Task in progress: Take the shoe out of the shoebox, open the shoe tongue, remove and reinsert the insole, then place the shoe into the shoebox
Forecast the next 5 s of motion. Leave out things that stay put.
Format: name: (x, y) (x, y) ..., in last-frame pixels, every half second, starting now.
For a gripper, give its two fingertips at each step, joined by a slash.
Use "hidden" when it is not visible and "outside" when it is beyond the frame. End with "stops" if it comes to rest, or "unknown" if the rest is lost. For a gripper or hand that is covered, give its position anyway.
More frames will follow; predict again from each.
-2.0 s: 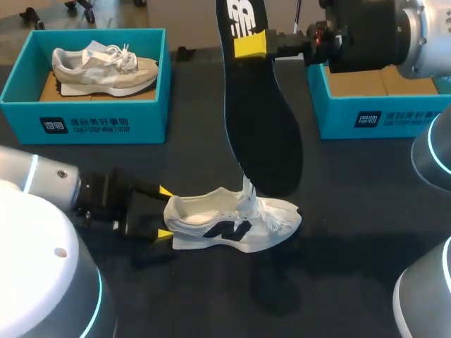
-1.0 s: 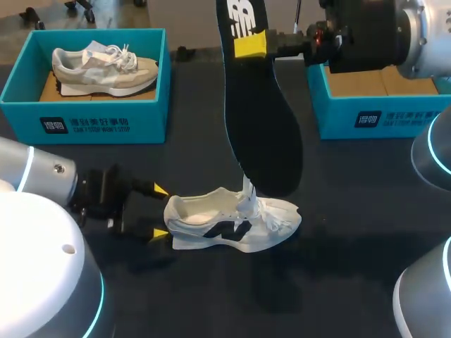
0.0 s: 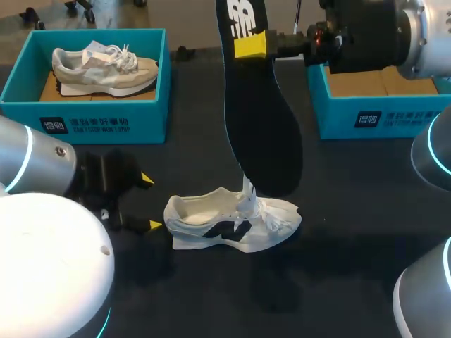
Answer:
robot's left gripper: (150, 188)/(158, 224) (148, 185)/(156, 221) (148, 185)/(156, 221) (147, 184)/(152, 221) (153, 172)/(156, 211) (154, 166)/(159, 204) (157, 168)/(159, 207) (169, 172)/(170, 210) (174, 171)/(175, 209) (181, 169)/(182, 207) (206, 163)/(207, 199)

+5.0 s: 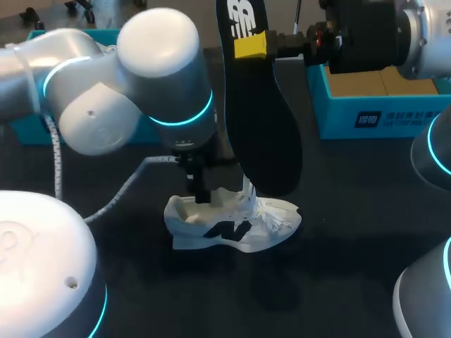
white sneaker: (233, 220) (233, 220) (233, 220) (233, 220) (232, 215) (225, 204) (218, 192) (218, 190) (224, 193) (238, 202) (242, 211)
robot's left gripper: (206, 163)/(207, 199) (218, 169)/(219, 203) (226, 183)/(228, 213) (225, 196)/(226, 210) (227, 202)/(227, 203) (224, 189)/(223, 190) (222, 176)/(221, 177) (222, 176)/(221, 176) (230, 182)/(228, 182) (247, 189)/(245, 189) (251, 206)/(249, 206)

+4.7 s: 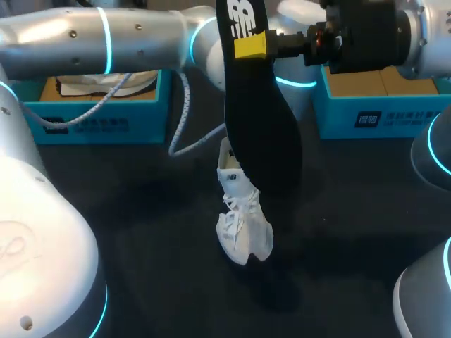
white sneaker: (243, 206) (241, 214) (238, 222) stops
black and blue insole: (256, 97) (256, 97) (256, 97) (256, 97) (257, 95) (271, 87) (276, 80) (266, 74) (255, 69) (248, 68) (247, 75)
robot's left gripper: (251, 195)/(250, 195) (250, 212)/(248, 212) (254, 218)/(246, 217) (279, 181)/(243, 183) (278, 126)/(238, 137) (261, 115)/(221, 127) (259, 116)/(221, 130) (261, 100)/(225, 119) (244, 81)/(216, 110) (229, 56)/(213, 89) (211, 56)/(204, 91)
robot's right gripper: (234, 51)/(234, 52) (234, 51)/(234, 52) (234, 51)/(234, 52) (234, 51)/(234, 52) (234, 51)/(234, 52) (254, 33)/(255, 34) (264, 34)/(265, 35) (268, 23)/(268, 24) (262, 17)/(262, 18) (251, 21)/(251, 22) (254, 41)/(254, 42)

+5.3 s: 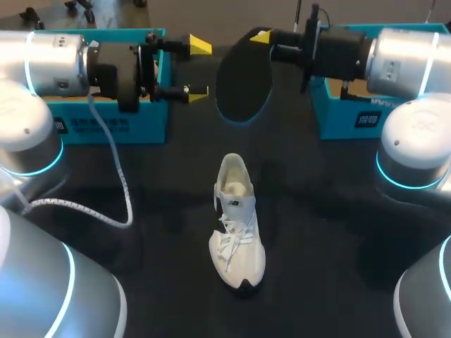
black and blue insole: (245, 75) (242, 82) (233, 81) (224, 74) (225, 73) (216, 73) (212, 73) (214, 72) (216, 70) (214, 72) (212, 71)
robot's left gripper: (211, 52)/(209, 90) (216, 46)/(217, 84) (220, 47)/(222, 84) (226, 60)/(226, 72) (228, 66)/(228, 69) (220, 66)/(220, 69) (217, 66)/(217, 69) (218, 66)/(218, 69) (220, 64)/(220, 67) (220, 66)/(220, 68) (215, 69)/(215, 72)
robot's right gripper: (252, 41)/(252, 42) (243, 45)/(243, 46) (230, 45)/(230, 47) (220, 45)/(220, 46) (226, 37)/(226, 51) (242, 31)/(242, 76) (248, 36)/(247, 79) (287, 44)/(287, 84) (303, 47)/(300, 87) stops

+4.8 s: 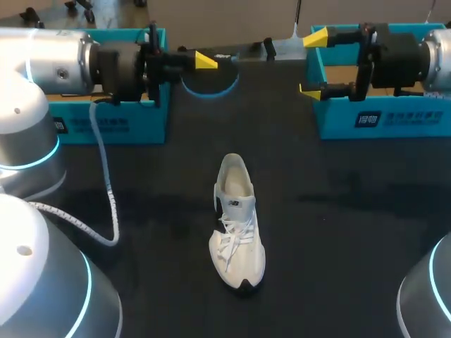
black and blue insole: (211, 73) (213, 68) (216, 48) (219, 53) (220, 63) (220, 73) (225, 84) (230, 96) stops
robot's left gripper: (216, 67)/(216, 70) (215, 65)/(215, 68) (222, 47)/(221, 49) (221, 45)/(221, 47) (220, 52)/(219, 52) (221, 57)/(221, 55) (228, 67)/(227, 64) (231, 77)/(230, 75) (228, 72)/(228, 70) stops
robot's right gripper: (303, 46)/(300, 86) (303, 47)/(300, 87) (303, 46)/(300, 87) (303, 46)/(300, 86) (303, 46)/(300, 86) (303, 46)/(300, 86) (303, 46)/(300, 86) (303, 46)/(300, 86) (301, 47)/(298, 86) (279, 39)/(290, 75) (263, 28)/(287, 61)

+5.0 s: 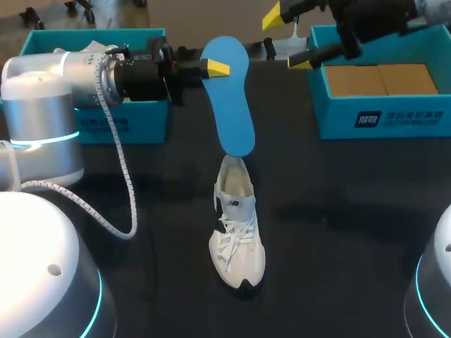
robot's right gripper: (263, 28)/(287, 61) (241, 17)/(278, 45) (221, 18)/(268, 38) (215, 22)/(268, 33) (201, 38)/(254, 39) (192, 45)/(245, 39) (187, 45)/(240, 37) (183, 42)/(237, 35) (207, 41)/(260, 42) (247, 36)/(296, 45) (269, 41)/(310, 57)

